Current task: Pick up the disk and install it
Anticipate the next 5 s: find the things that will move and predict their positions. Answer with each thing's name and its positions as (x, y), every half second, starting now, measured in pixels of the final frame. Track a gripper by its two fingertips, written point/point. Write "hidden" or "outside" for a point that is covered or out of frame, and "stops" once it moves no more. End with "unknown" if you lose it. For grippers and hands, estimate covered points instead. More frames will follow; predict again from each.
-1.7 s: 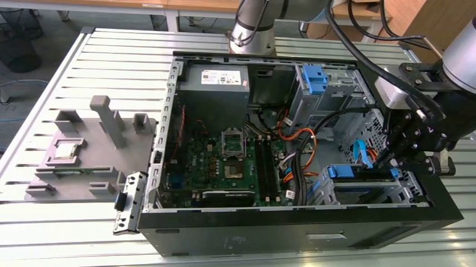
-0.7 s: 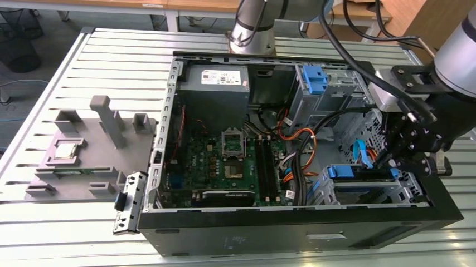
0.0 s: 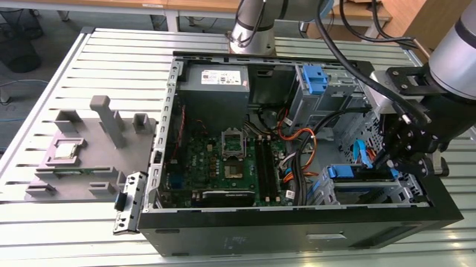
gripper: (387, 161)/(389, 165) (386, 162)/(388, 165) (386, 162)/(387, 166) (385, 163)/(387, 167) (384, 164)/(386, 167) (383, 163)/(385, 168) (383, 162)/(387, 170) (386, 158)/(390, 166) (391, 153)/(395, 161) (392, 152)/(396, 160) (385, 152)/(389, 161)

